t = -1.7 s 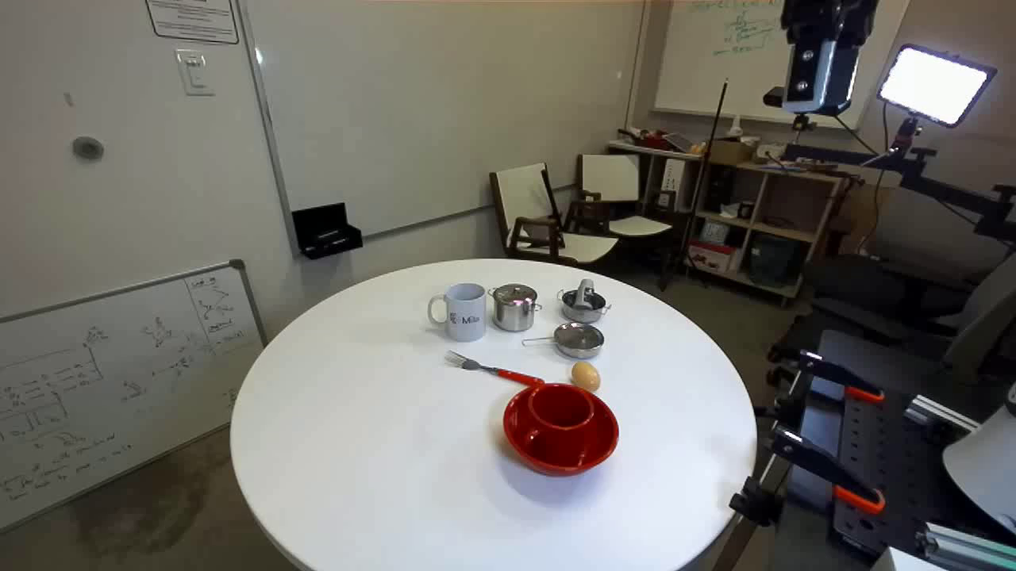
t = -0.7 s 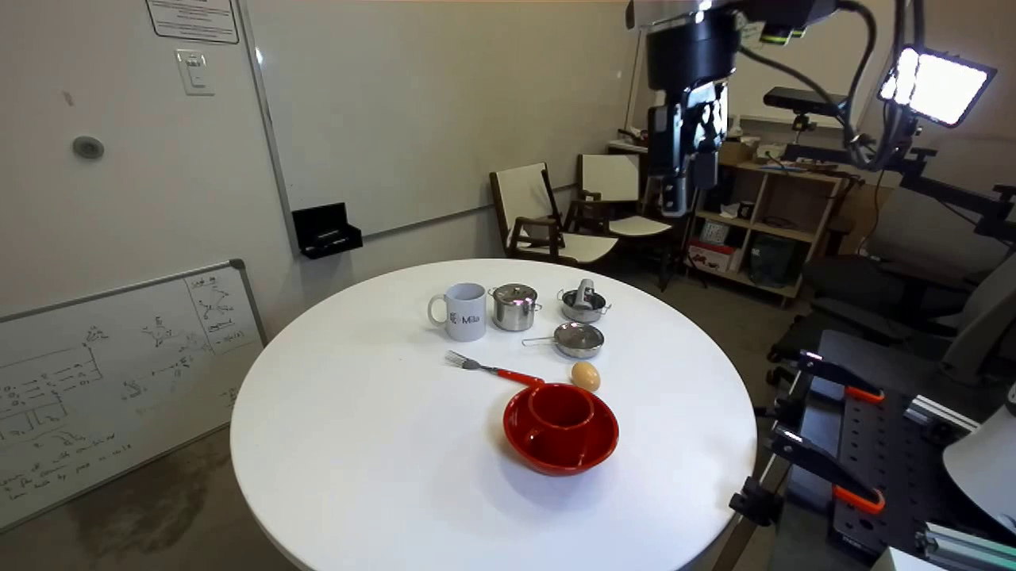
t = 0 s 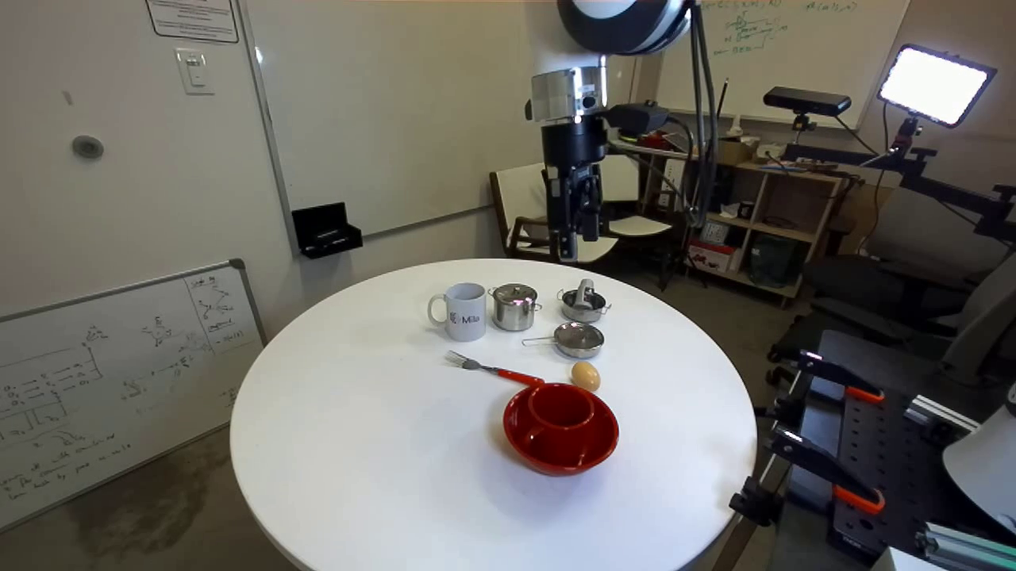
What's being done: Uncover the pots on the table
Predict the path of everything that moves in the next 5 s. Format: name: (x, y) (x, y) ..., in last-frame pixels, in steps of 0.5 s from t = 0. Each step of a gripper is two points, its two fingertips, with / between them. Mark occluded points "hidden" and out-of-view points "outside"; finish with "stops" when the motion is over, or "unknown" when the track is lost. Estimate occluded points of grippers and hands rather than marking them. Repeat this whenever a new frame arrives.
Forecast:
gripper: (589, 240)/(569, 260) (560, 247)/(538, 262) (562, 255)/(537, 269) (547, 271)/(520, 287) (540, 269)/(512, 284) (531, 269)/(503, 284) (520, 278)/(492, 292) (525, 274)/(495, 287) (525, 270)/(493, 283) (534, 272)/(502, 284) (533, 281)/(511, 290)

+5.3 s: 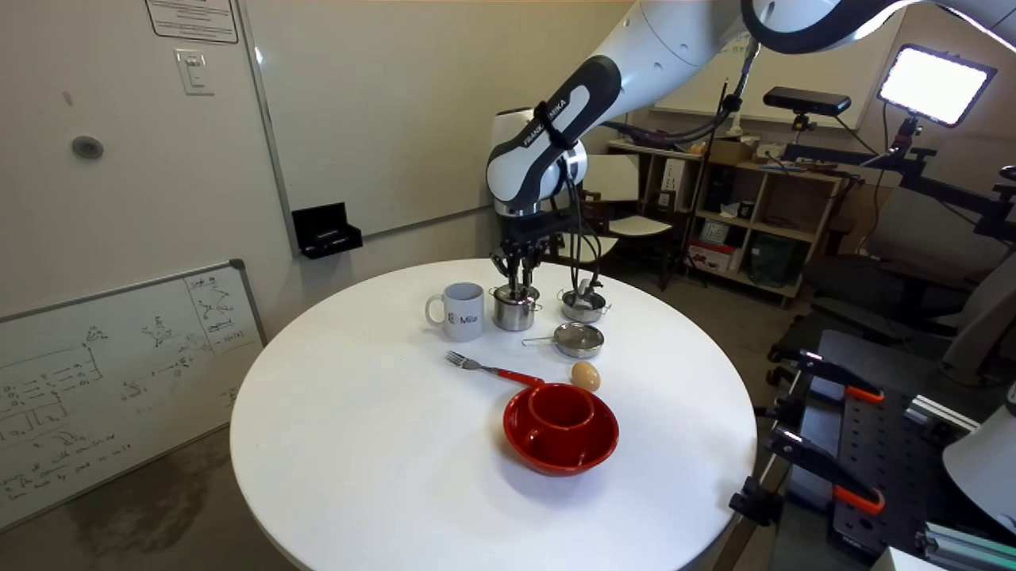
shiny steel pot lid: (516, 293) (515, 286) (516, 270) (564, 279) (610, 296) (656, 328) (664, 350) (643, 357) (630, 366) stops
gripper: (528, 284)/(516, 288) (524, 285)/(517, 287) (523, 262)/(516, 264) (563, 258)/(555, 260) (622, 289)/(613, 290) (663, 322)/(653, 321) (671, 345)/(661, 343) (648, 352)/(638, 349) (637, 359)/(628, 357) (640, 362)/(622, 360) (649, 353)/(607, 350)

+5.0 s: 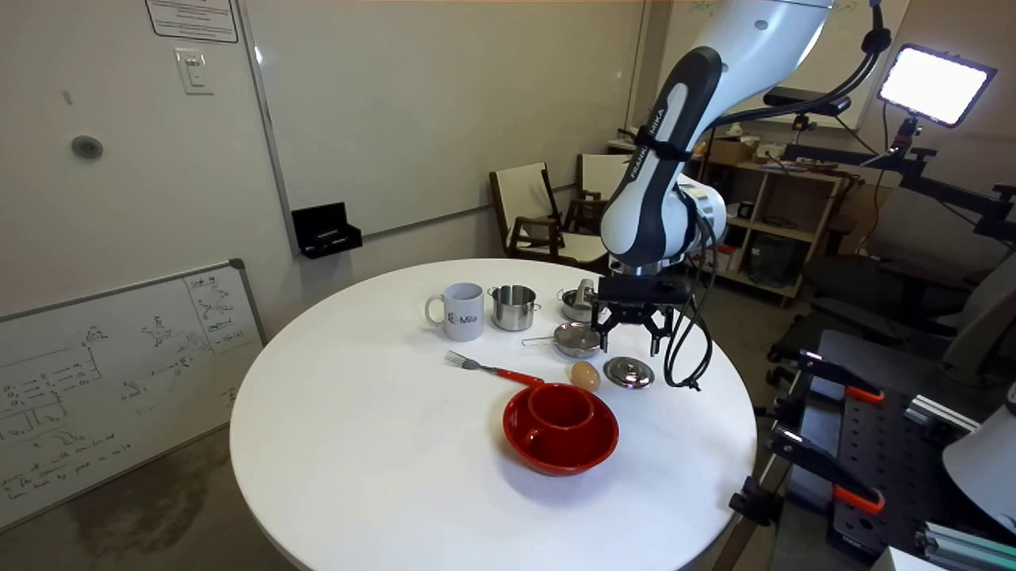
gripper: (649, 353)/(607, 350) (633, 317)/(586, 315) (617, 297)/(573, 300) (602, 291)/(568, 298) (593, 303)/(570, 312) (601, 309)/(581, 321) (597, 315)/(582, 330) (596, 316)/(582, 333) (590, 321)/(579, 335) (587, 331)/(580, 339) (582, 334)/(582, 334)

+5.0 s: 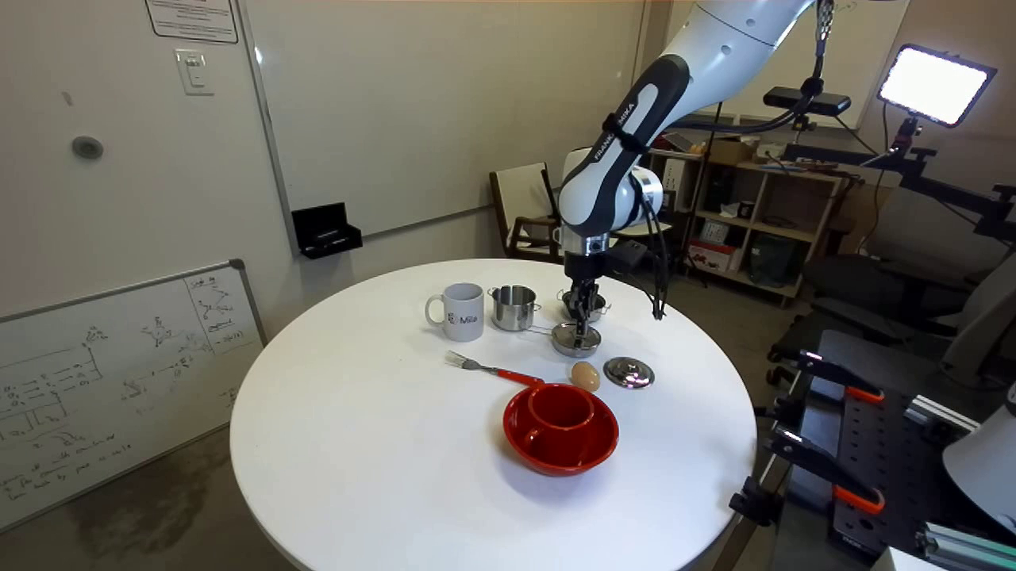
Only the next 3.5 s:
steel saucepan lid: (576, 335) (576, 333) (583, 320) (605, 311) (623, 319) (629, 329) (622, 338) (621, 340)
gripper: (582, 334)/(582, 334) (582, 333)/(582, 333) (583, 319)/(583, 319) (611, 309)/(611, 310) (638, 317)/(638, 318) (635, 329)/(634, 329) (628, 335)/(624, 337) (634, 329)/(616, 339)

